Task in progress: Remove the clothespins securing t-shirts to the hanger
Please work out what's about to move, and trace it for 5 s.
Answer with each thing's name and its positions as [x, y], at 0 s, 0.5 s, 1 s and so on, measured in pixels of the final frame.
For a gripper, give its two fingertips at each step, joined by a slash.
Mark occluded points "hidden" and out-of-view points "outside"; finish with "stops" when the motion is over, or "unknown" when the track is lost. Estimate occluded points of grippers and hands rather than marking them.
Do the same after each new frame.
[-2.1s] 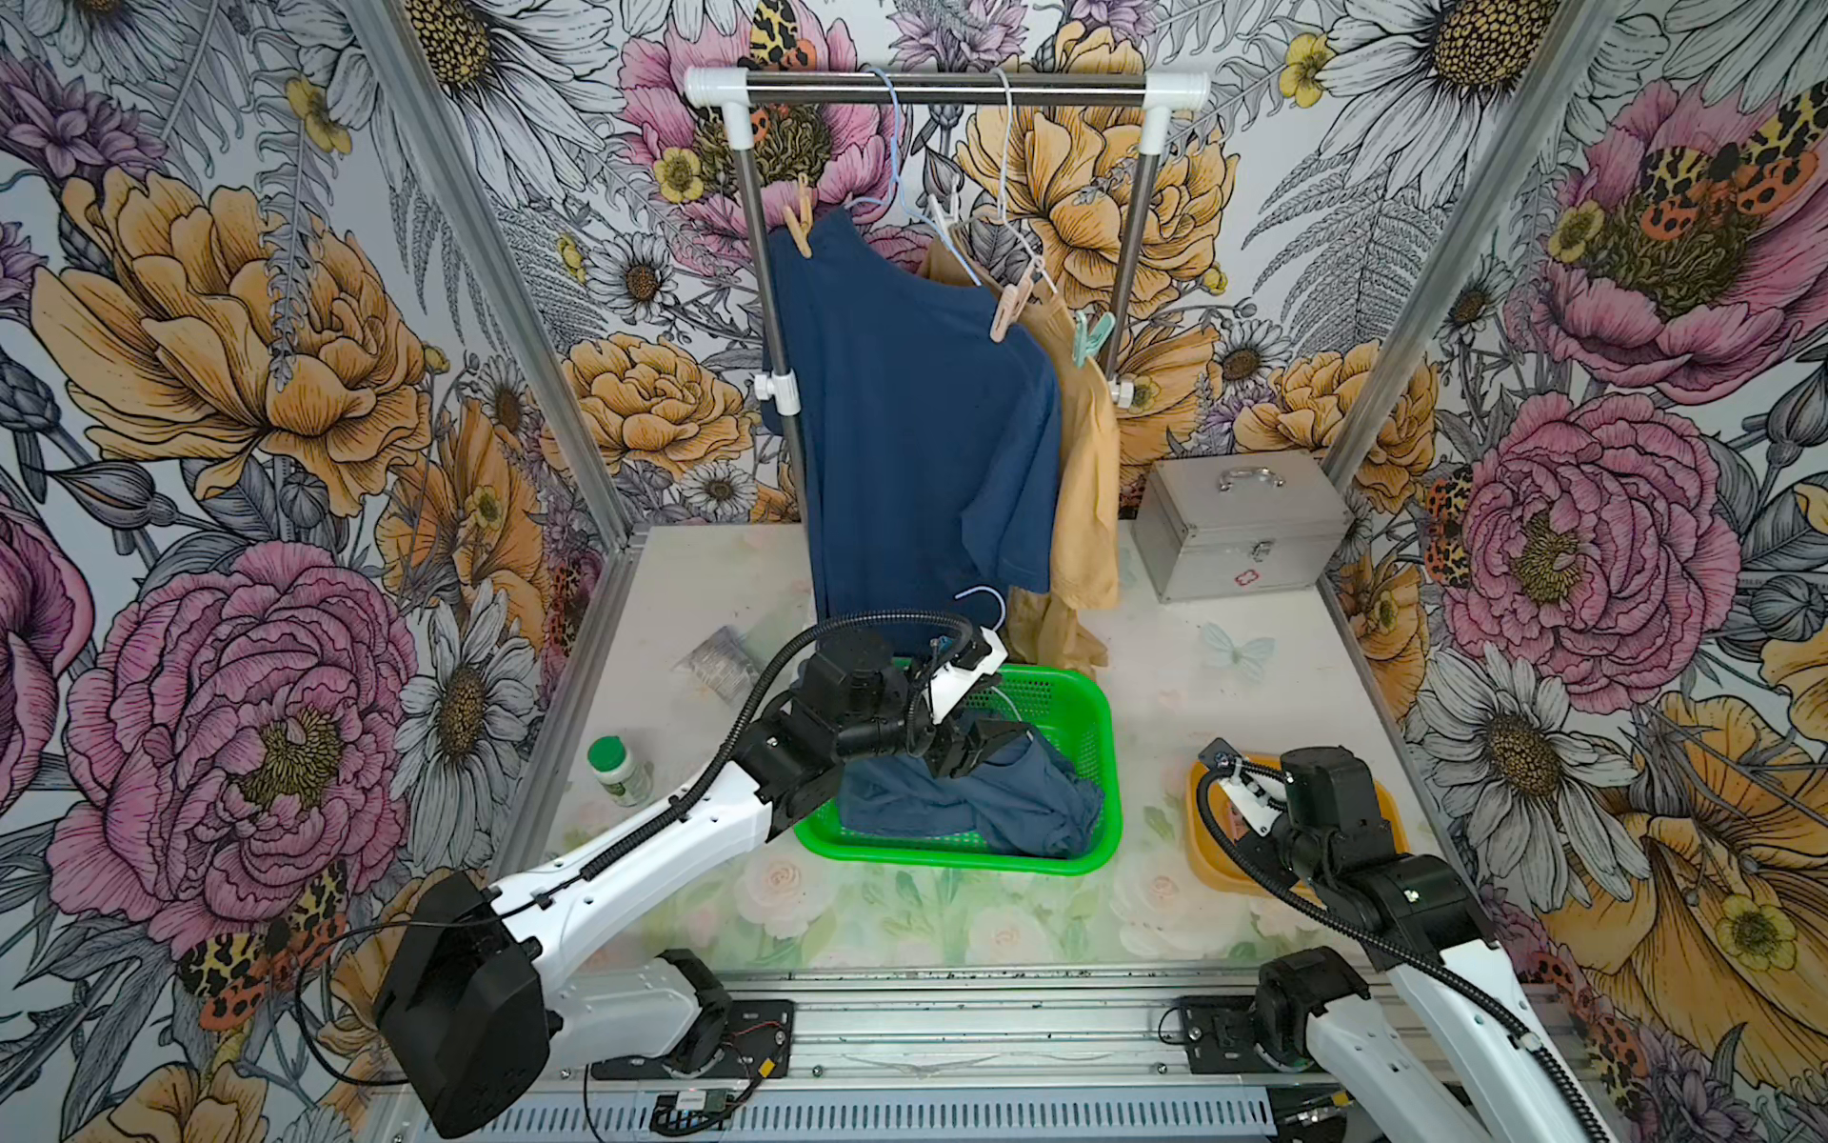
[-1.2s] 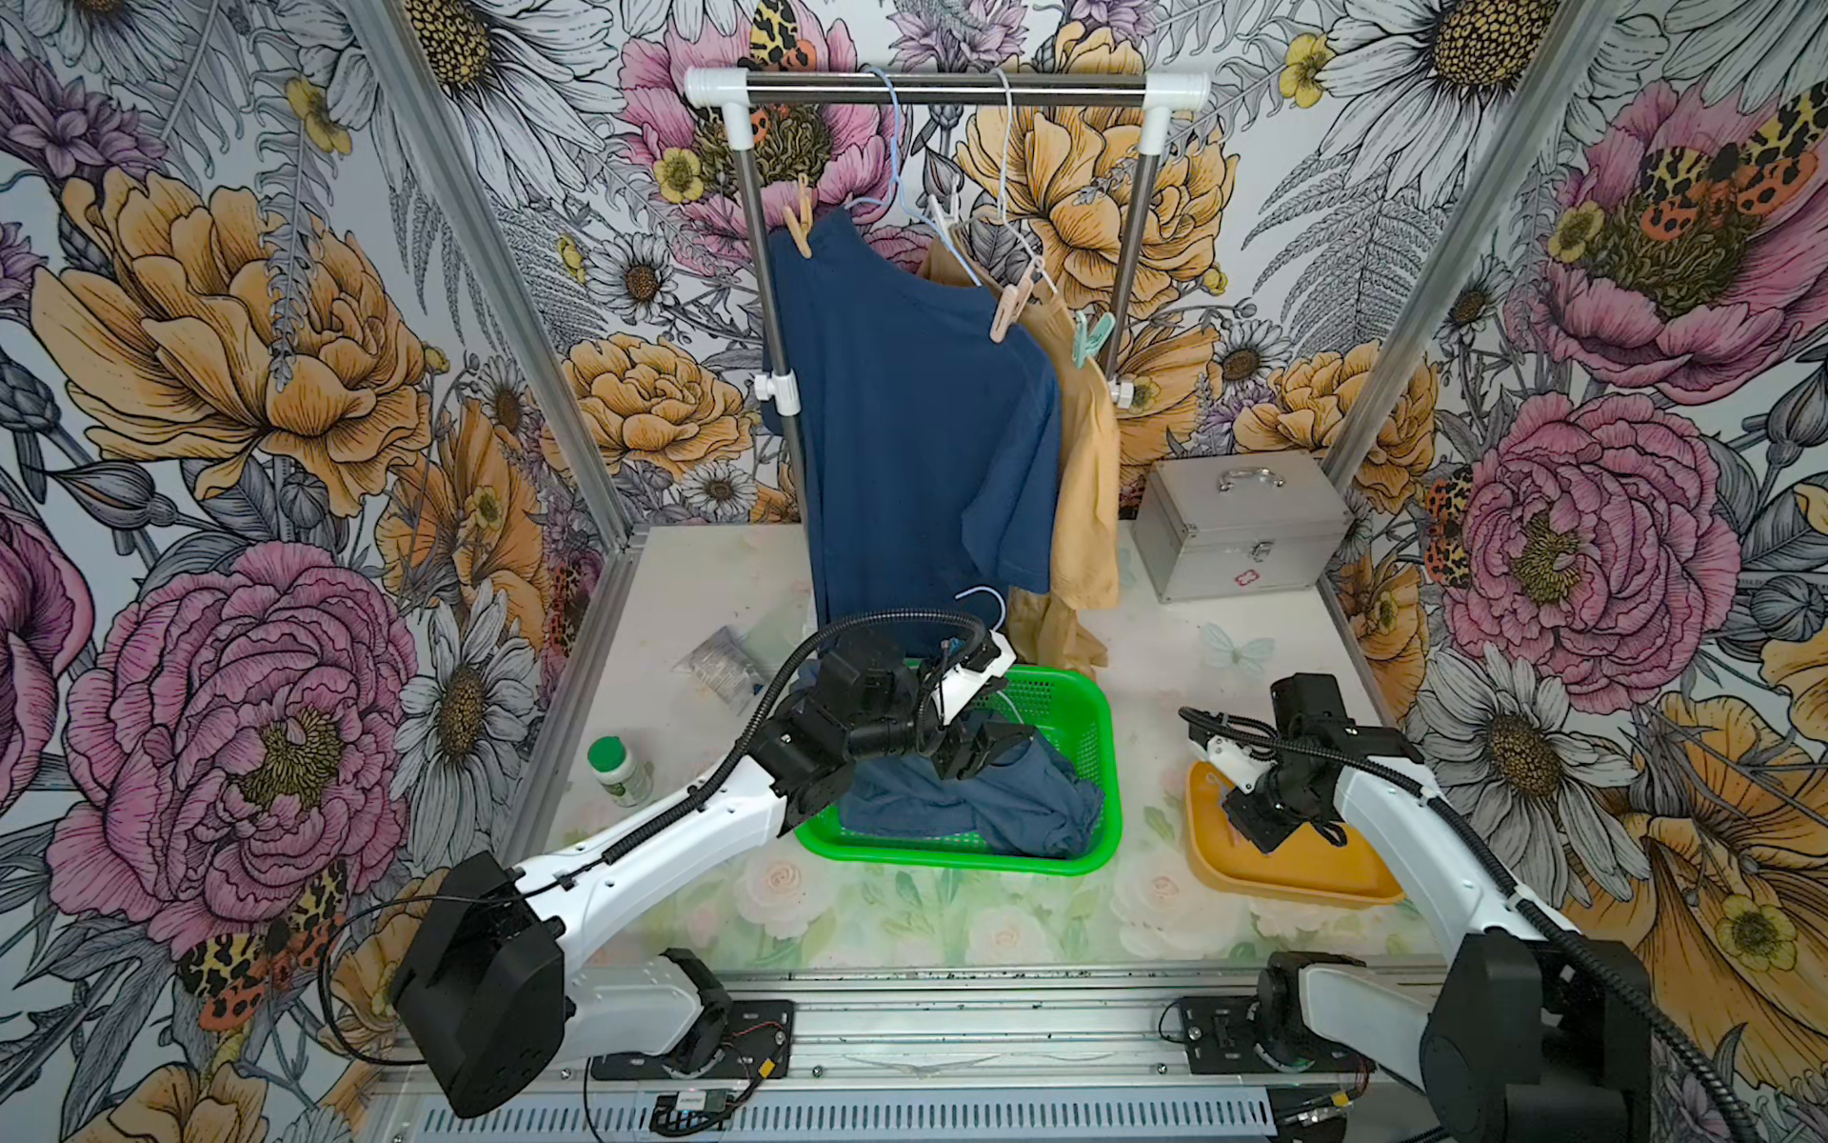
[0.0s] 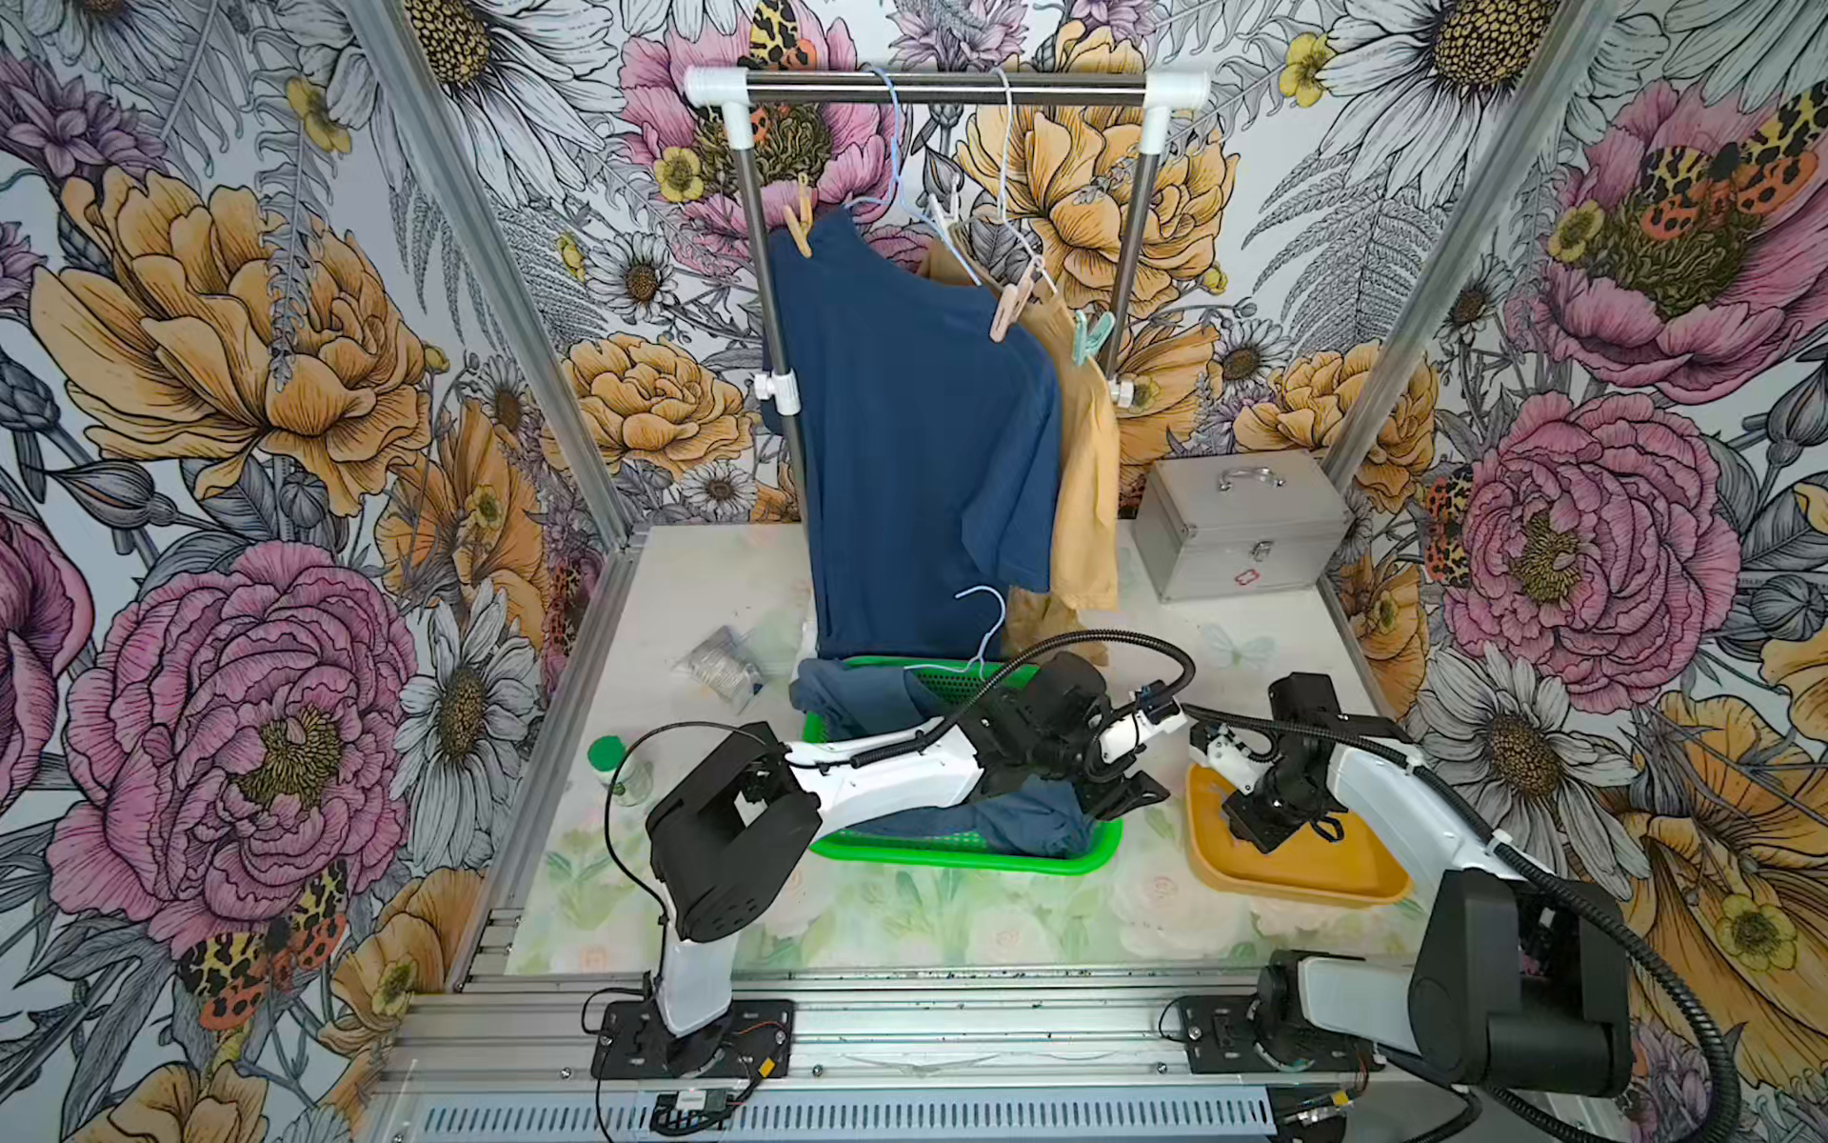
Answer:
slate blue t-shirt: [948, 769] [948, 769] [948, 769] [948, 769] [954, 771] [955, 770] [954, 769] [954, 769] [958, 767] [969, 742] [978, 737]
light blue wire hanger: [965, 694] [965, 694] [965, 694] [965, 694] [965, 694] [965, 694] [966, 694] [968, 694] [973, 692] [995, 658] [1016, 654]
robot's left gripper: [1144, 752]/[1165, 796] [1144, 749]/[1165, 795] [1139, 740]/[1161, 784] [1096, 683]/[1123, 724] [1008, 645]/[1042, 682] [893, 624]/[935, 650] [857, 642]/[900, 664] [838, 639]/[881, 658] [832, 637]/[876, 658] [825, 603]/[869, 638] [812, 603]/[853, 644]
robot's right gripper: [1236, 833]/[1244, 827] [1234, 838]/[1247, 828] [1236, 825]/[1261, 806] [1253, 774]/[1287, 755] [1163, 696]/[1200, 673] [1025, 697]/[1056, 672] [963, 679]/[989, 659] [943, 671]/[954, 662] [939, 667]/[941, 665] [983, 630]/[984, 628] [1007, 624]/[1009, 621]

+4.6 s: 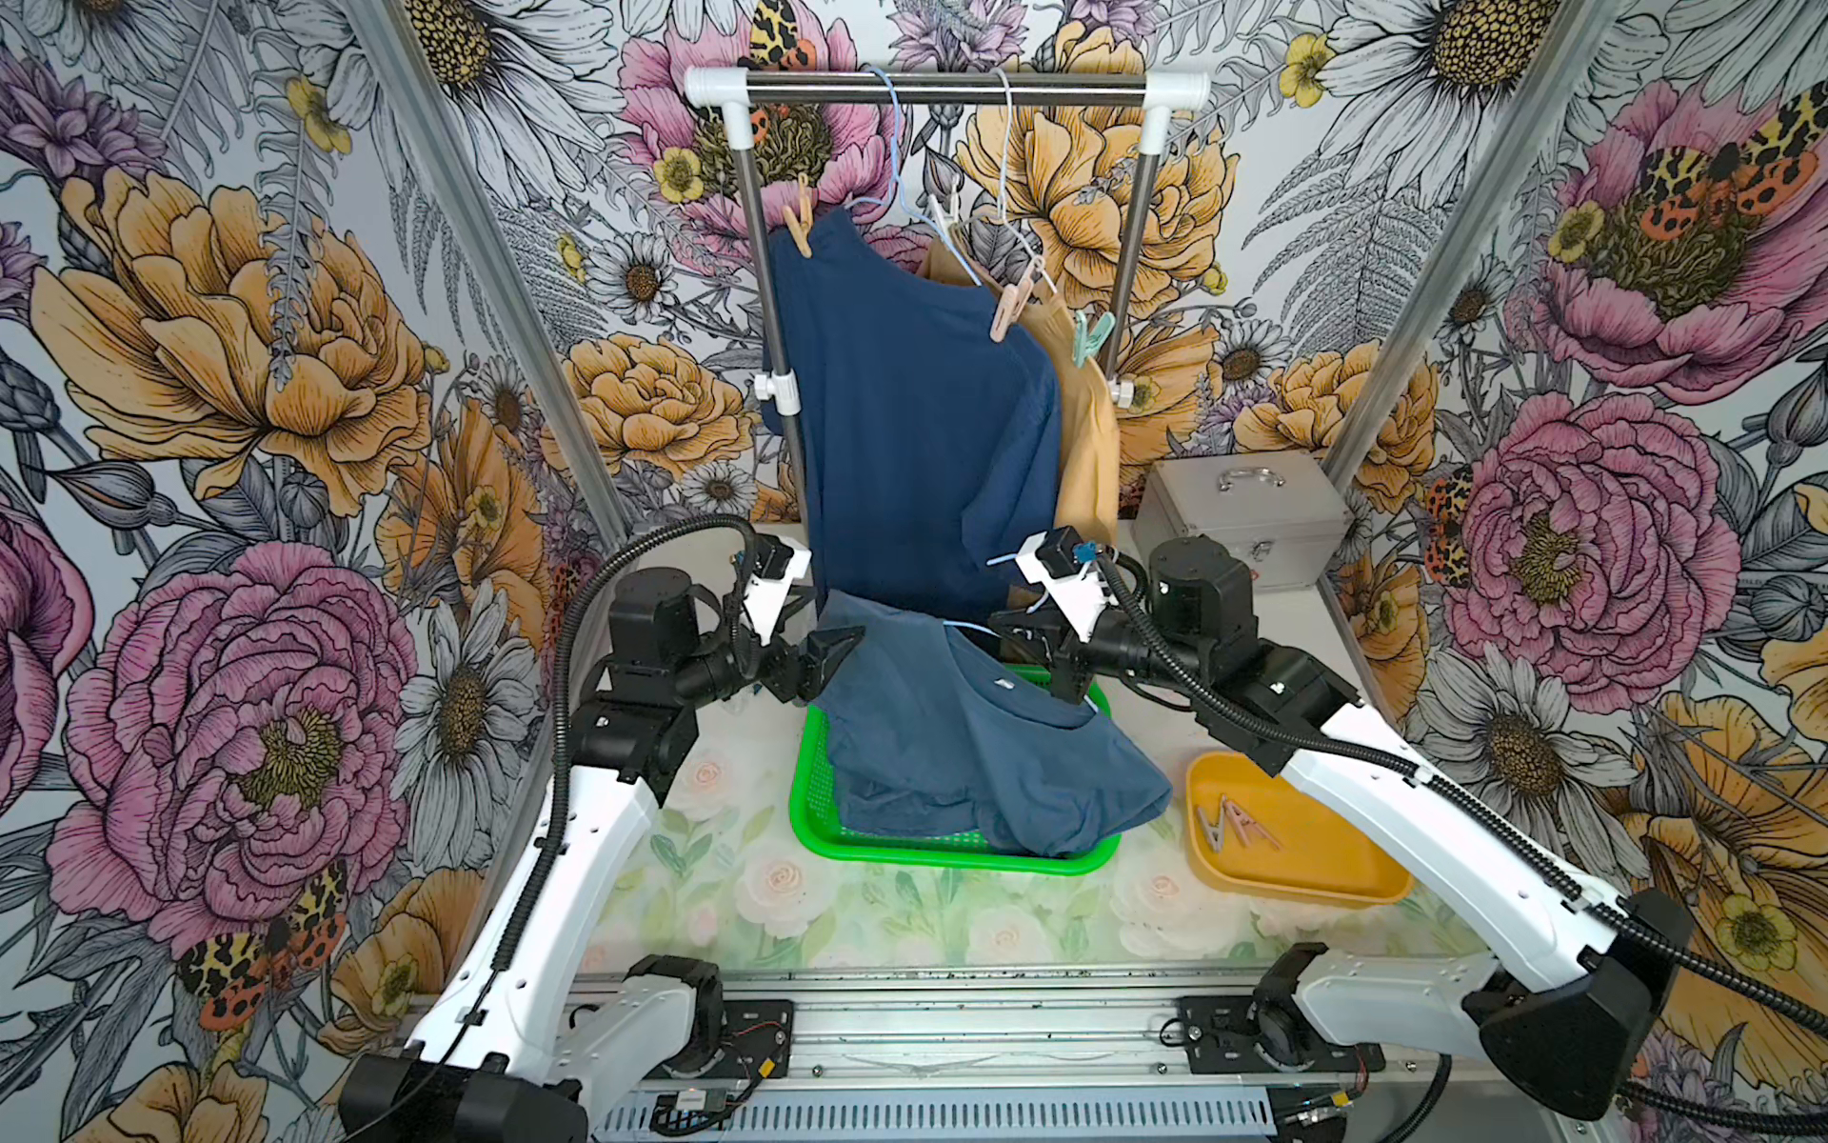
slate blue t-shirt: [971, 737] [980, 737] [980, 734] [978, 716] [977, 709] [963, 712] [953, 730] [959, 758] [962, 780] stops
light blue wire hanger: [1000, 652] [1020, 654] [1020, 654] [1046, 640] [1060, 616] [984, 560] [943, 508] [1000, 477] [1058, 472] [1101, 574] [1072, 658]
robot's left gripper: [816, 594]/[862, 632] [816, 610]/[854, 650] [842, 626]/[844, 628] [800, 593]/[801, 594] [782, 586]/[784, 586] [821, 555]/[822, 555] [839, 559]/[840, 560] [934, 654]/[935, 655] [929, 730]/[964, 757] [911, 684]/[963, 732] [961, 616]/[987, 692]
robot's right gripper: [992, 623]/[994, 620] [1007, 626]/[1008, 623] [1010, 625]/[1012, 622] [1051, 624]/[1052, 620] [1117, 611]/[1118, 607] [1044, 561]/[1046, 558] [960, 460]/[963, 457] [993, 442]/[995, 440] [1134, 455]/[1138, 452] [1144, 565]/[1146, 563] [1088, 614]/[1090, 612]

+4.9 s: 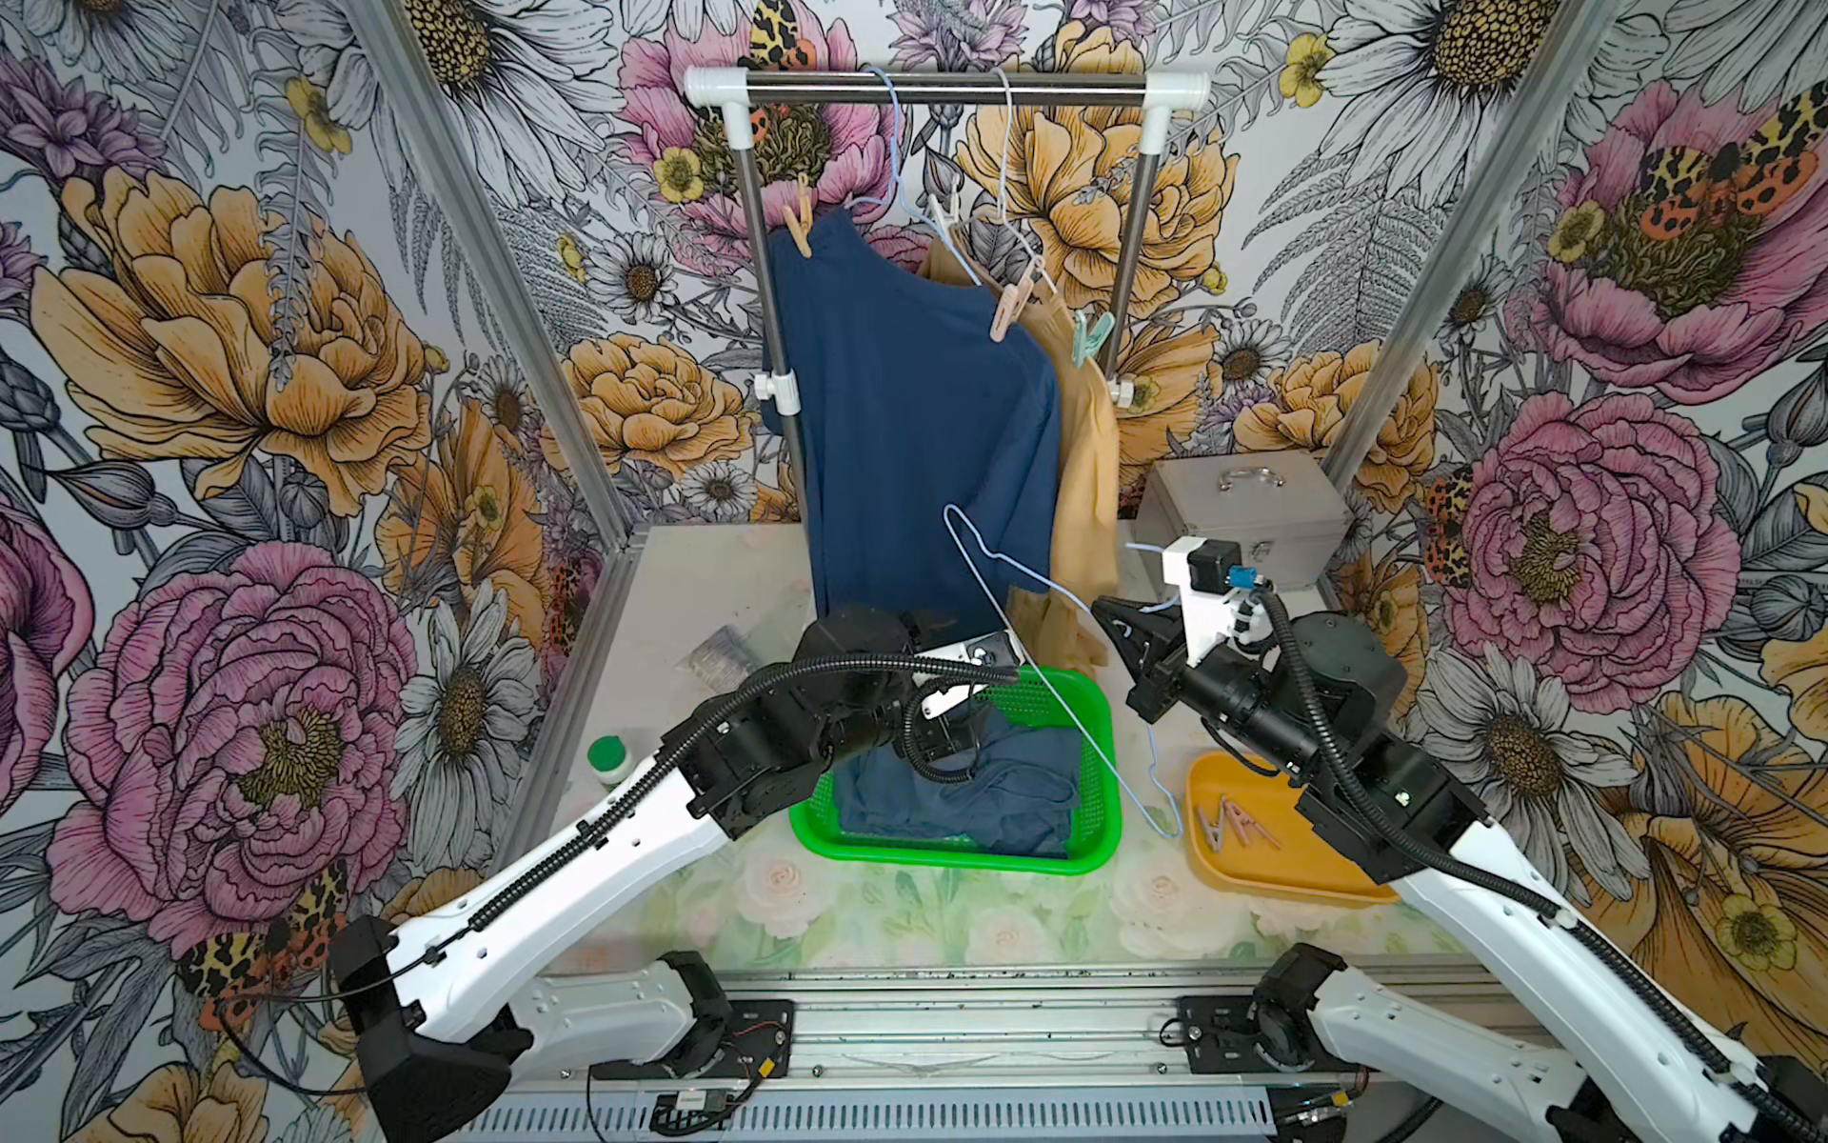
light blue wire hanger: [1071, 652] [1074, 686] [1079, 693] [1090, 689] [1027, 642] [1024, 639] [1043, 604] [1120, 454] [1196, 304] [1228, 269] [1151, 243]
robot's left gripper: [951, 625]/[985, 702] [1040, 598]/[1047, 644] [1065, 623]/[1065, 628] [1052, 612]/[1052, 615] [986, 584]/[986, 588] [981, 591]/[982, 594] [970, 563]/[988, 618] [900, 542]/[941, 606] [929, 557]/[968, 619] [966, 553]/[1004, 614] [967, 545]/[1007, 606]
robot's right gripper: [1094, 606]/[1097, 604] [1083, 623]/[1086, 622] [1079, 626]/[1082, 624] [1070, 638]/[1106, 620] [1126, 689]/[1162, 666] [1116, 702]/[1125, 695] [1123, 700]/[1125, 698] [1182, 620]/[1184, 617] [1267, 452]/[1270, 449] [1283, 427]/[1287, 426] [1169, 360]/[1172, 359]

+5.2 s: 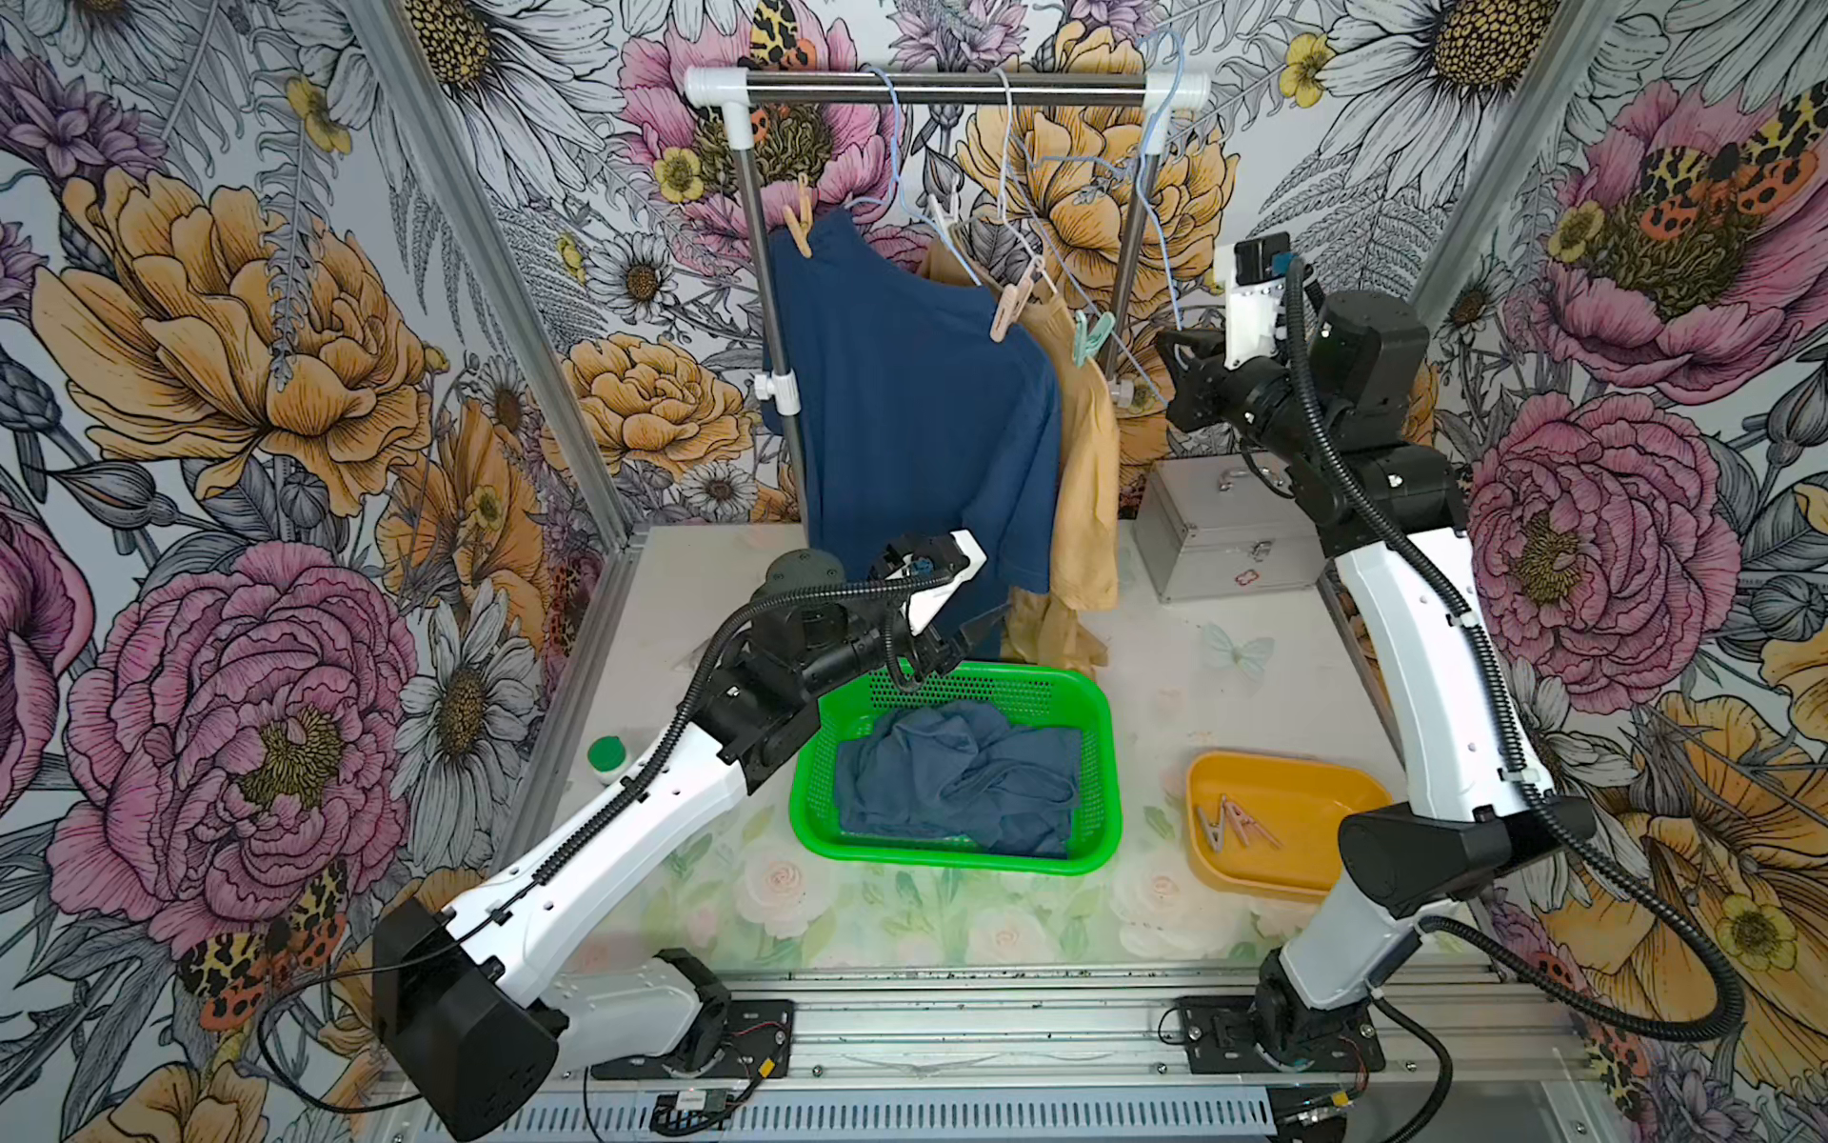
light blue wire hanger: [1125, 234] [1097, 233] [1099, 248] [1101, 263] [1094, 263] [1091, 263] [1100, 262] stops
tan printed t-shirt: [1034, 457] [1034, 457] [1034, 457] [1034, 457] [1034, 457] [1034, 457] [1034, 457] [1037, 457] [1046, 455] [1058, 453] [1071, 452]
white wire hanger: [1014, 240] [1014, 240] [1014, 240] [1014, 240] [1014, 240] [1014, 240] [1014, 240] [1017, 240] [1021, 238] [1035, 225] [1052, 207]
mint green clothespin: [1091, 337] [1091, 337] [1091, 337] [1091, 337] [1091, 337] [1091, 337] [1092, 337] [1096, 337] [1106, 335] [1128, 314] [1155, 287]
white clothespin: [943, 220] [943, 220] [943, 220] [943, 220] [943, 220] [943, 220] [943, 220] [943, 220] [949, 218] [962, 209] [976, 197]
robot's left gripper: [968, 545]/[1009, 605] [973, 549]/[1013, 608] [971, 548]/[1013, 606] [941, 510]/[991, 562] [948, 447]/[1002, 496] [957, 435]/[1012, 484] [966, 425]/[1021, 474] stops
robot's right gripper: [1158, 337]/[1161, 337] [1128, 353]/[1132, 352] [1131, 381]/[1191, 363] [1163, 425]/[1236, 394] [1102, 420]/[1142, 396] [1087, 392]/[1128, 370] [1148, 379]/[1197, 353] [1081, 394]/[1121, 375] [1102, 370]/[1104, 369] [1104, 356]/[1107, 355] [1146, 328]/[1149, 327]

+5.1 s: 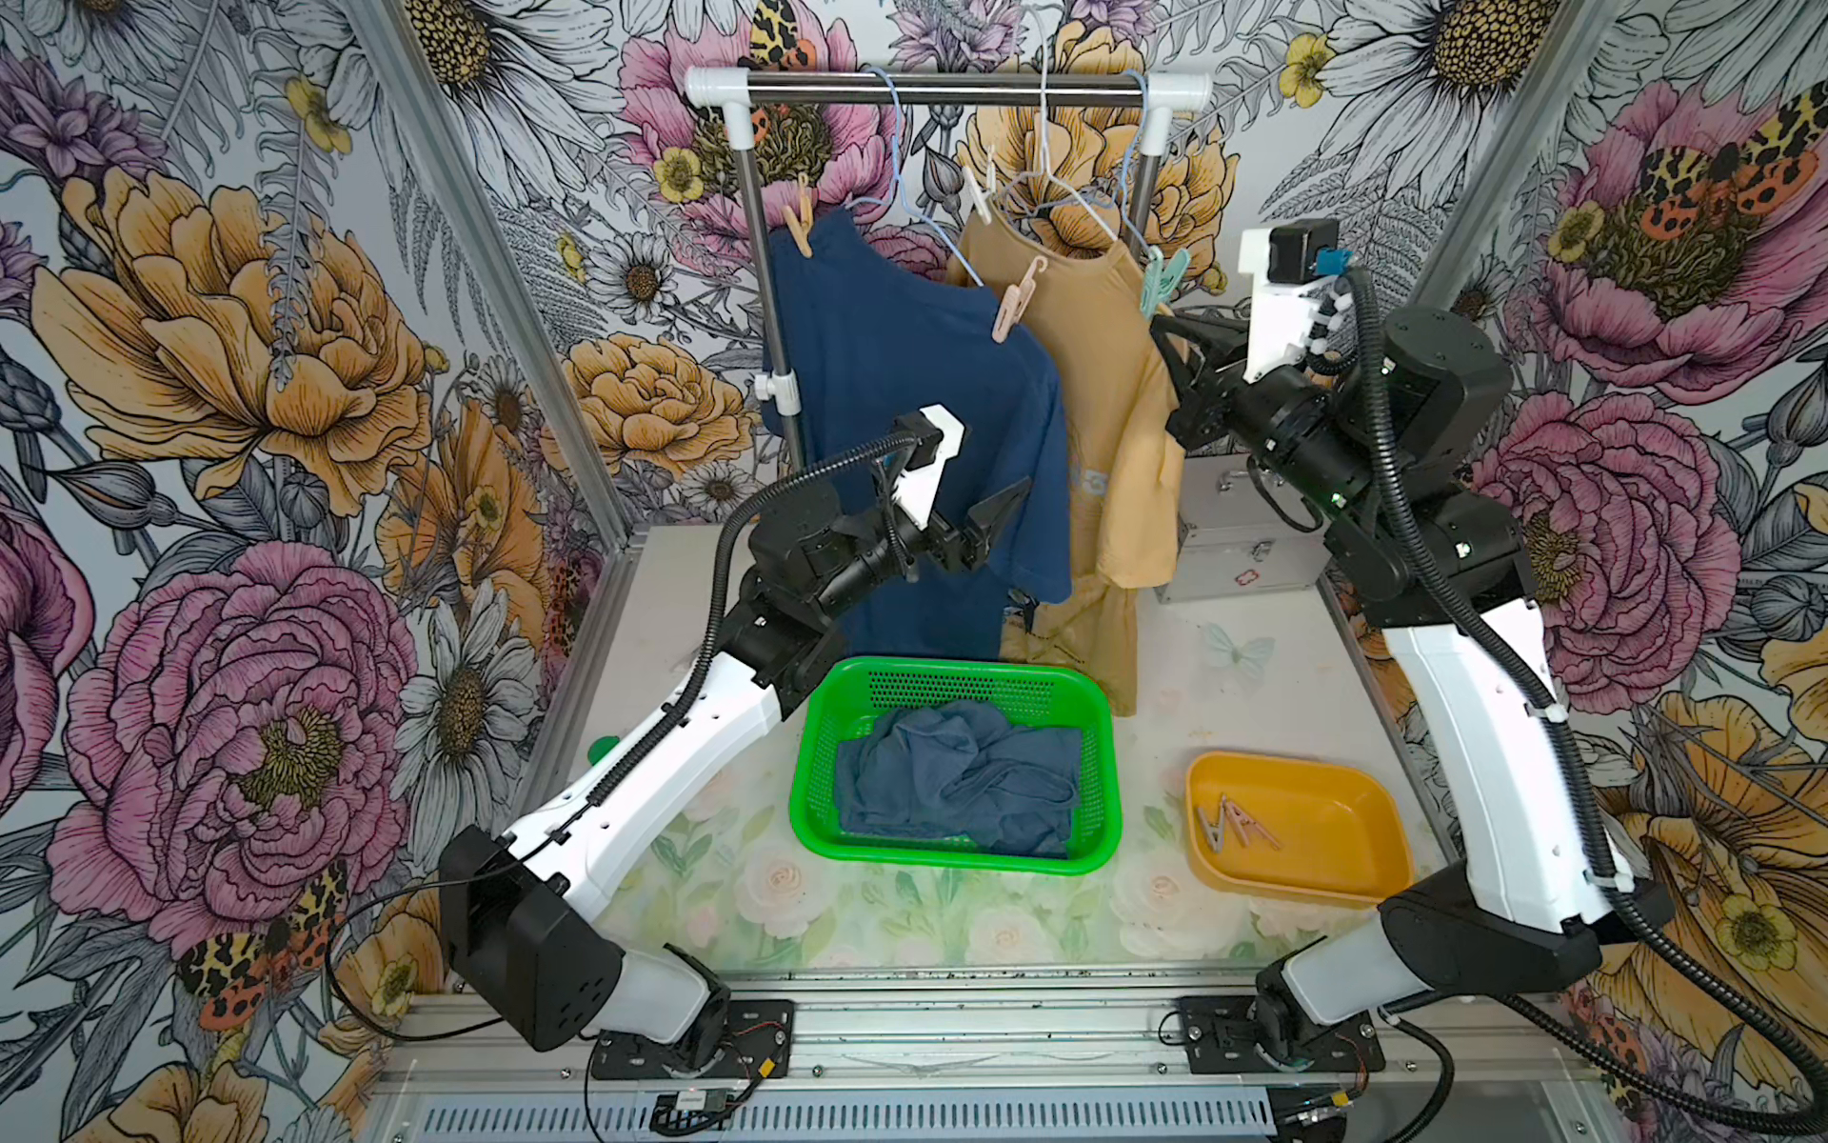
tan printed t-shirt: [1074, 451] [1112, 461] [1196, 485] [1331, 483] [1258, 493] [1039, 559] [998, 622] [985, 674] [985, 677] [979, 677] [964, 674]
white wire hanger: [1057, 203] [1108, 219] [1229, 235] [1457, 189] [1362, 167] [1018, 291] [950, 413] [937, 517] [937, 526] [925, 524] [913, 525]
mint green clothespin: [1162, 280] [1238, 322] [1411, 397] [1565, 440] hidden [1243, 383] [1145, 485] [1102, 586] [1097, 592] [1088, 601] [1075, 606]
white clothespin: [980, 194] [1013, 202] [1087, 186] [1195, 89] [1087, 99] [861, 283] hidden hidden hidden hidden hidden
robot's left gripper: [972, 431]/[1028, 483] [958, 437]/[1016, 490] [932, 449]/[991, 502] [931, 474]/[990, 527] [878, 498]/[941, 548] [805, 526]/[873, 568] [808, 526]/[874, 566] [847, 453]/[906, 486] [920, 454]/[952, 474] [935, 468]/[938, 470] [877, 432]/[880, 435]
robot's right gripper: [1156, 321]/[1160, 319] [1216, 363]/[1220, 361] [1350, 435]/[1354, 433] [1713, 493]/[1718, 488] [1535, 406]/[1539, 401] [1219, 405]/[1222, 401] [1106, 534]/[1108, 531] [1101, 610]/[1102, 607] [1097, 617]/[1098, 614] [1084, 640]/[1096, 618] [1075, 654]/[1114, 588]

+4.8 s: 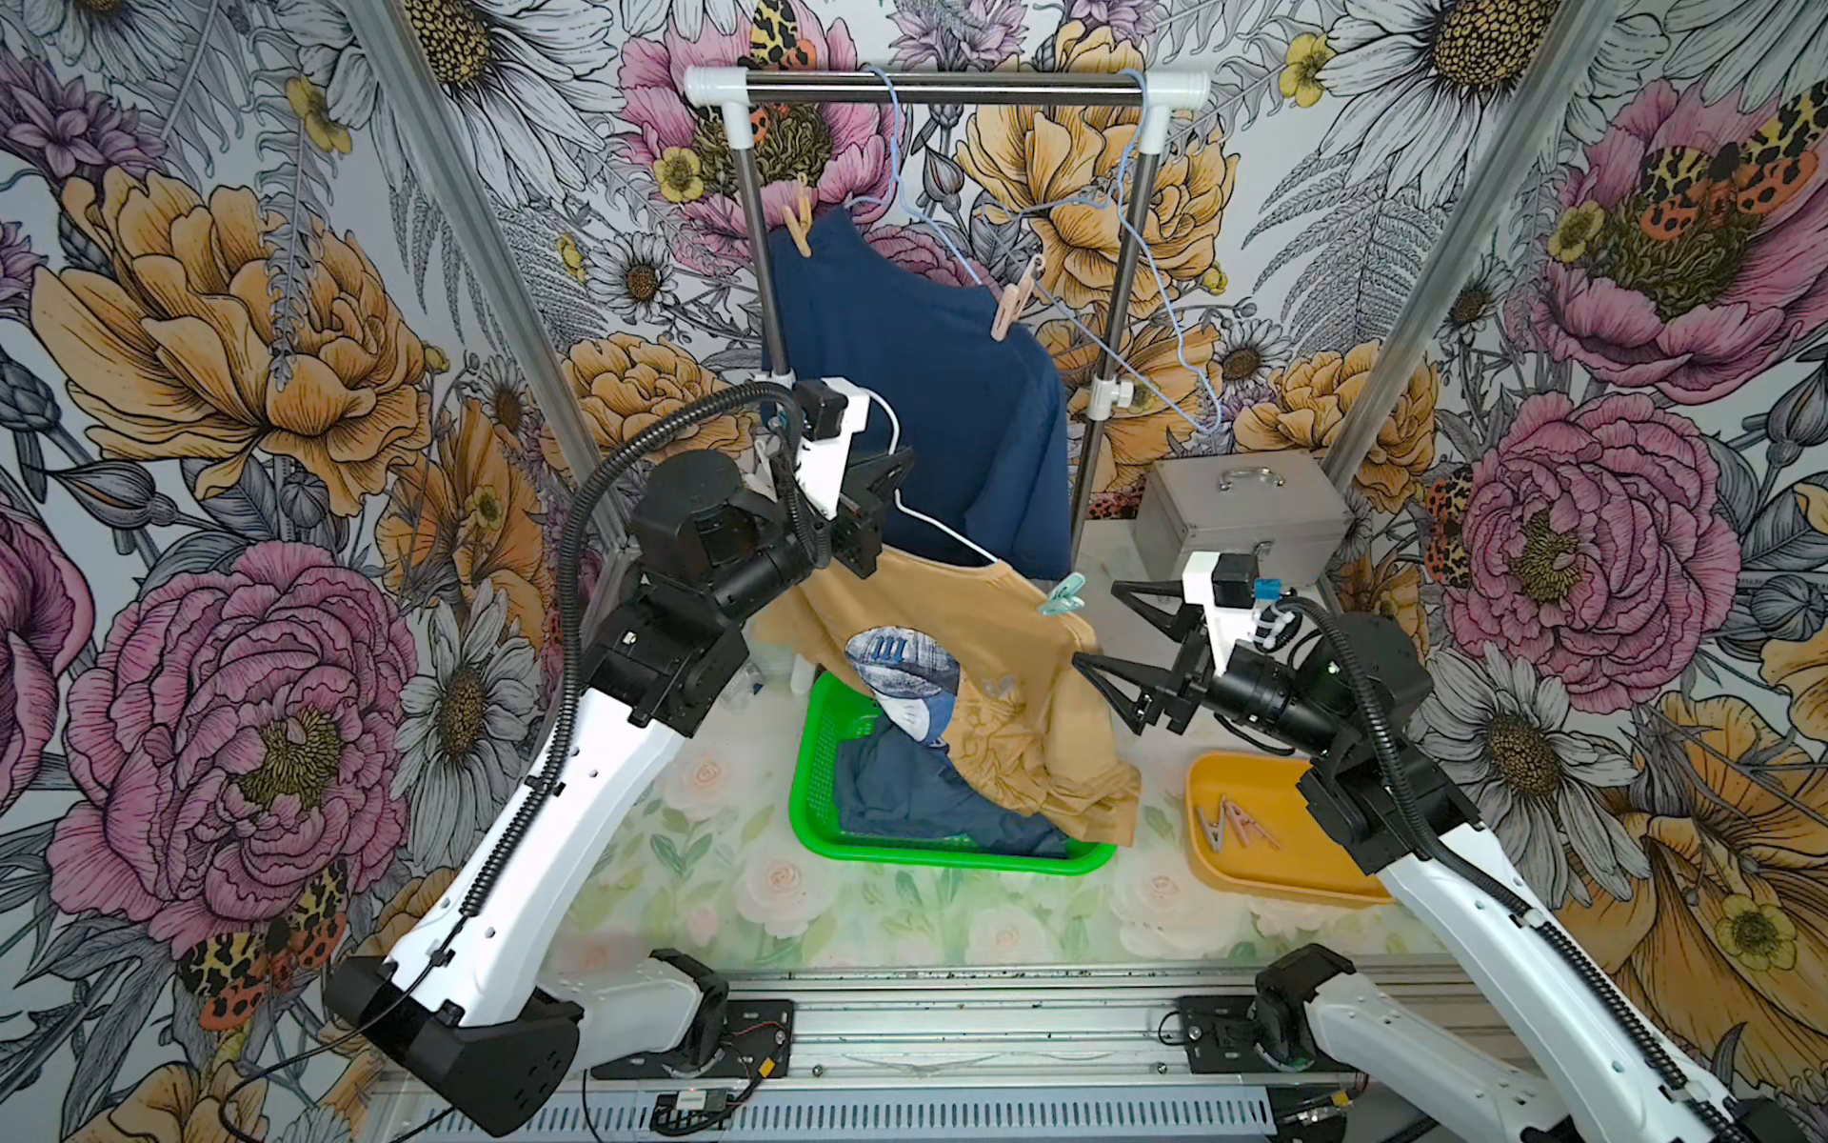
tan printed t-shirt: [960, 674] [971, 674] [1005, 732] [1001, 744] [1001, 742] [1003, 747] [1005, 752] [1005, 752] [1005, 752] [1010, 758] [1016, 765]
white wire hanger: [908, 517] [920, 537] [971, 614] [945, 631] [933, 628] [938, 632] [943, 637] [946, 640] [950, 642] [958, 652] [973, 666]
mint green clothespin: [1063, 594] [1094, 623] [1114, 680] [1091, 681] [1088, 672] [1094, 682] [1100, 692] hidden hidden hidden hidden
white clothespin: hidden hidden [834, 531] [803, 573] [791, 580] hidden hidden hidden [811, 577] [820, 586] [843, 596]
robot's left gripper: [906, 454]/[909, 456] [932, 464]/[935, 467] [995, 549]/[998, 551] [933, 567]/[937, 569] [937, 568]/[940, 569] [954, 581]/[957, 583] [955, 581]/[957, 583] [960, 586]/[962, 587] [960, 586]/[963, 588] [966, 597]/[969, 599] [985, 611]/[987, 614]
robot's right gripper: [1074, 656]/[1110, 591] [1086, 646]/[1131, 576] [1126, 686]/[1173, 613] [1106, 707]/[1145, 647] [1093, 709]/[1124, 654] [1079, 706]/[1101, 660] [1078, 699]/[1091, 671] [1082, 695]/[1090, 680] [1162, 690]/[1174, 676] [1256, 785]/[1269, 770] [1275, 831]/[1287, 817]

